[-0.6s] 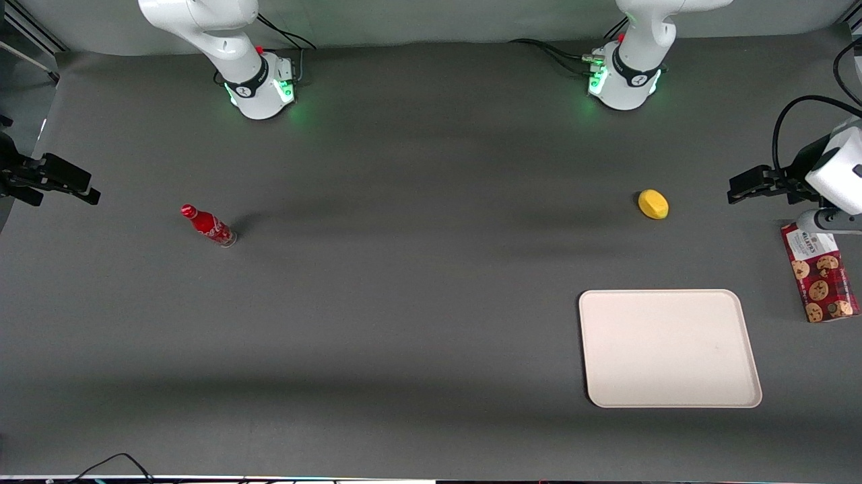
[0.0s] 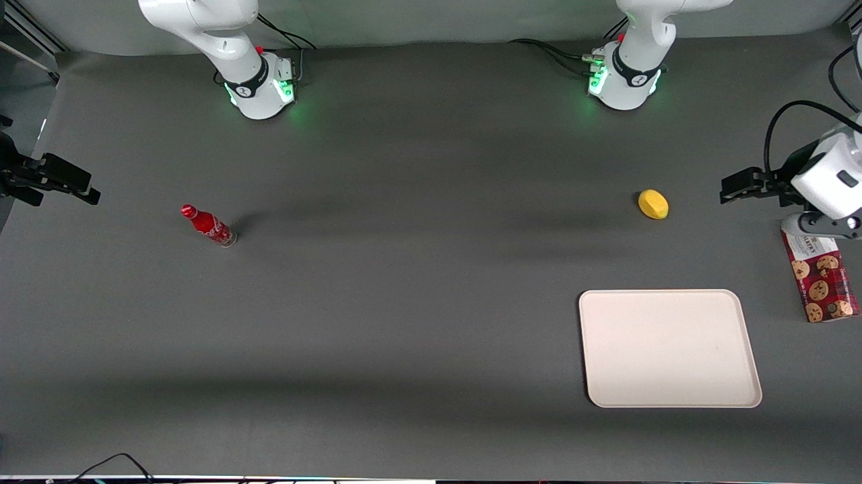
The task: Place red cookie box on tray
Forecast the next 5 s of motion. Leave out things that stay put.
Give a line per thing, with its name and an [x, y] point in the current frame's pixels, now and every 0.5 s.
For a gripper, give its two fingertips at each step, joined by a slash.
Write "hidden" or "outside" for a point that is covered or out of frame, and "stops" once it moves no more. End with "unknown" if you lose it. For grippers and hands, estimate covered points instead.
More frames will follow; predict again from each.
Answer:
red cookie box: [820, 269] [820, 269] [820, 269] [820, 269] [820, 269] [820, 269] [819, 269] [820, 269] [839, 263] [855, 244] [807, 256]
gripper: [723, 199]/[777, 201] [719, 199]/[773, 202] [784, 204]/[842, 205] [850, 211]/outside [836, 238]/outside [812, 257]/[851, 256] [800, 263]/[836, 261] [812, 266]/[818, 266] [838, 260]/[841, 261] outside [795, 254]/[798, 254]

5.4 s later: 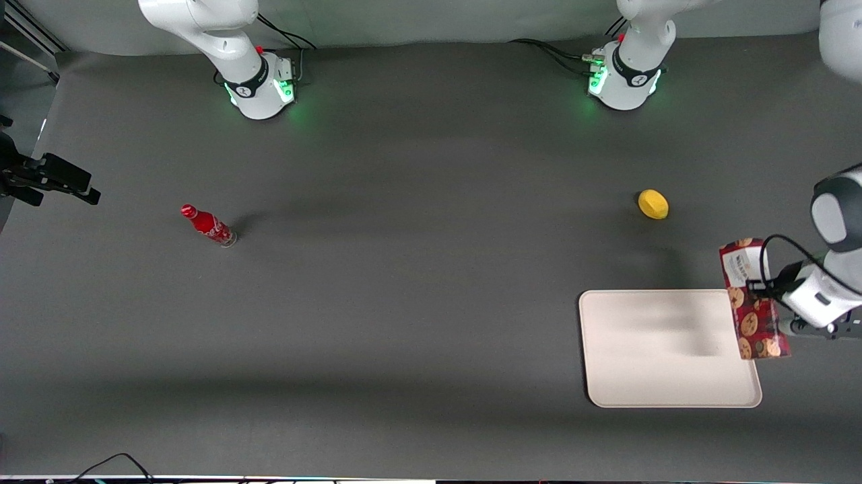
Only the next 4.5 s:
red cookie box: [754, 298] [739, 330] [735, 338] stops
gripper: [749, 296]/[752, 296] [735, 326]/[737, 326] [731, 332]/[733, 333] [724, 332]/[745, 333] [720, 333]/[760, 334] [732, 302]/[776, 304] [743, 240]/[794, 240] [714, 177]/[766, 175] [713, 154]/[768, 152] [707, 152]/[763, 150]

